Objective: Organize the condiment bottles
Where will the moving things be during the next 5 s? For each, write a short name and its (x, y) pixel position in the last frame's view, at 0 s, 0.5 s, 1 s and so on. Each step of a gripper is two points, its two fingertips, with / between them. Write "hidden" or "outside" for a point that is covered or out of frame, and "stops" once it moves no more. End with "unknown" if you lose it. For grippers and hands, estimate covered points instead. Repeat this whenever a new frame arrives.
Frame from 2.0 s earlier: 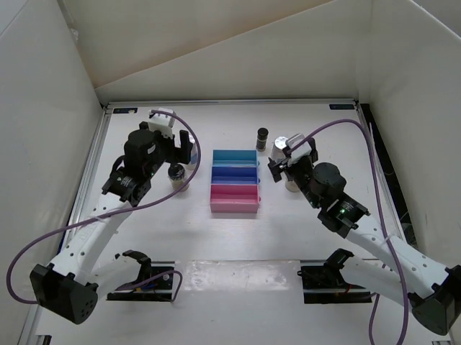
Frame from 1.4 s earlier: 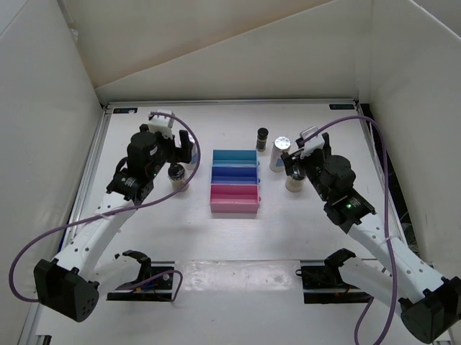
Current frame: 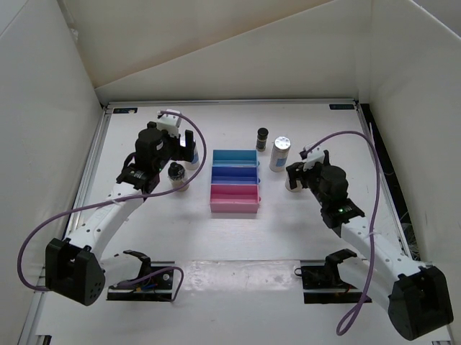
black-lidded jar of pale seasoning: (295, 180) (295, 179) (295, 178) (293, 177) (290, 169) (266, 173) (246, 175) (242, 169) (244, 170) (247, 174) (249, 176)
robot's right gripper: (288, 168)/(310, 159) (293, 165)/(314, 158) (293, 164)/(309, 160) (292, 164)/(296, 163) (290, 153)/(294, 151) (261, 161)/(264, 158) (240, 161)/(243, 158) (239, 154)/(241, 151) (241, 155)/(243, 152) (247, 167)/(249, 164) (243, 174)/(249, 166)

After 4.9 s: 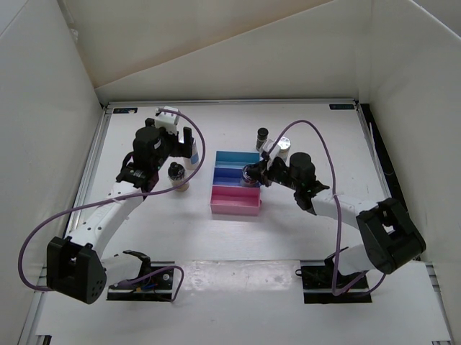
spice jar with black knob lid: (178, 178) (178, 178) (178, 178) hidden hidden (178, 178) (178, 178) (178, 167) (198, 157) (222, 168) (227, 169)
robot's left gripper: (169, 132)/(192, 138) (169, 132)/(192, 138) (165, 138)/(189, 143) (166, 168)/(189, 172) (164, 169)/(187, 173) (158, 164)/(181, 164) (165, 166)/(181, 166) (175, 159)/(182, 160) (191, 140)/(198, 142) (221, 157)/(228, 161) (226, 157)/(232, 161)
robot's right gripper: (247, 170)/(249, 167) (237, 178)/(249, 161) (239, 169)/(251, 149) (247, 167)/(262, 145) (252, 169)/(267, 149) (252, 169)/(267, 149) (253, 169)/(268, 149) (253, 169)/(268, 149) (254, 172)/(269, 153) (259, 172)/(274, 154) (261, 171)/(277, 154)

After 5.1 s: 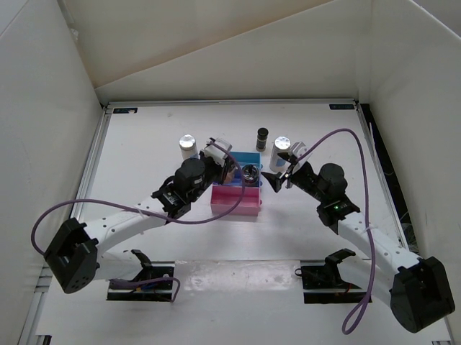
robot's left gripper: (225, 155)/(231, 159) (223, 153)/(229, 156) (227, 154)/(233, 157) (229, 159)/(235, 162) (221, 162)/(227, 166) (220, 166)/(226, 169) (222, 164)/(228, 168) (223, 168)/(229, 171) (218, 168)/(233, 175) (217, 158)/(236, 168) (195, 130)/(216, 138)
robot's right gripper: (262, 171)/(277, 154) (263, 170)/(279, 153) (264, 169)/(280, 153) (265, 170)/(280, 153) (263, 172)/(279, 156) (262, 172)/(278, 156) (263, 172)/(278, 156) (264, 171)/(279, 155) (264, 172)/(279, 157) (265, 172)/(280, 157) (276, 152)/(295, 139)

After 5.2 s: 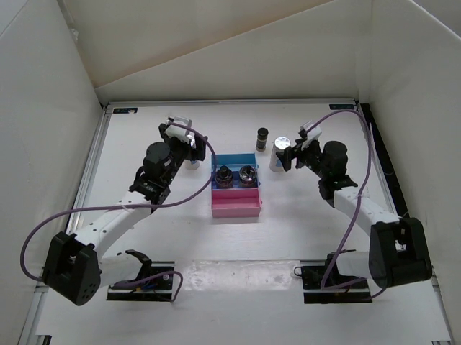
white shaker with silver lid: (279, 154) (279, 154) (279, 154) (274, 155) (264, 148) (251, 146) (245, 146) (245, 149) (245, 152) stops
robot's left gripper: (185, 130)/(207, 136) (182, 131)/(203, 137) (179, 131)/(200, 136) (179, 130)/(200, 135) (177, 129)/(198, 133) (172, 128)/(193, 131) (168, 127)/(189, 130) (169, 131)/(190, 133) (174, 140)/(193, 141) (178, 144)/(197, 146) (186, 141)/(200, 145)
robot's right gripper: (276, 152)/(295, 141) (273, 147)/(290, 137) (273, 144)/(284, 137) (266, 146)/(278, 139) (254, 140)/(266, 129) (241, 143)/(250, 131) (235, 140)/(244, 128) (237, 144)/(245, 132) (237, 146)/(246, 135) stops

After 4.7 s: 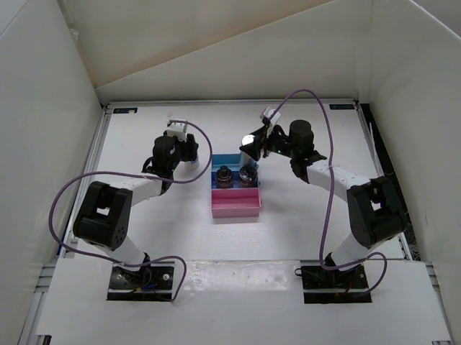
white shaker with silver lid: (248, 152) (248, 153) (246, 157) (244, 159) stops
white shaker with silver lid: (190, 152) (194, 149) (197, 141) (207, 137) (218, 142) (223, 150) (227, 157) stops
robot's left gripper: (184, 142)/(197, 144) (189, 142)/(204, 147) (190, 125)/(205, 131) (199, 124)/(213, 130) (210, 130)/(224, 137) (216, 142)/(230, 150) (222, 149)/(234, 157) (223, 149)/(235, 157) (223, 149)/(237, 158) (225, 148)/(240, 159) (227, 133)/(243, 146)
robot's right gripper: (240, 146)/(248, 135) (240, 147)/(248, 136) (238, 153)/(245, 142) (236, 156)/(242, 145) (236, 161)/(241, 148) (237, 161)/(242, 148) (237, 161)/(242, 149) (237, 162)/(242, 149) (237, 165)/(245, 147) (238, 163)/(245, 146) (240, 148)/(249, 129)

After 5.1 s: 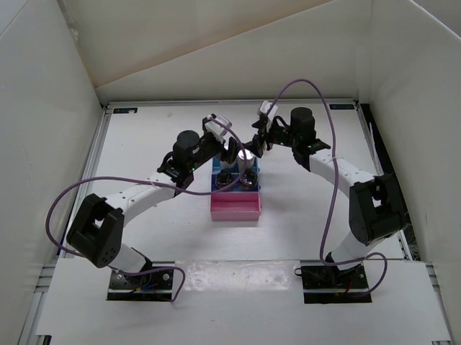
small dark spice bottle: hidden (261, 139) (261, 139) (261, 140) (265, 145) (276, 136) (261, 181) (255, 202) (246, 198) (245, 199) (243, 202)
robot's left gripper: (228, 131)/(244, 144) (215, 123)/(232, 134) (213, 122)/(230, 132) (213, 123)/(230, 133) (212, 122)/(229, 132) (208, 119)/(226, 131) (200, 125)/(218, 136) (198, 129)/(216, 139) stops
robot's right gripper: (242, 145)/(252, 126) (261, 131)/(274, 117) (258, 137)/(270, 125) (254, 137)/(264, 128) (257, 141)/(263, 135) (271, 130)/(279, 121) (253, 183)/(259, 172) (249, 204)/(255, 193) (239, 198)/(243, 187) (238, 198)/(243, 188) (236, 202)/(240, 192)

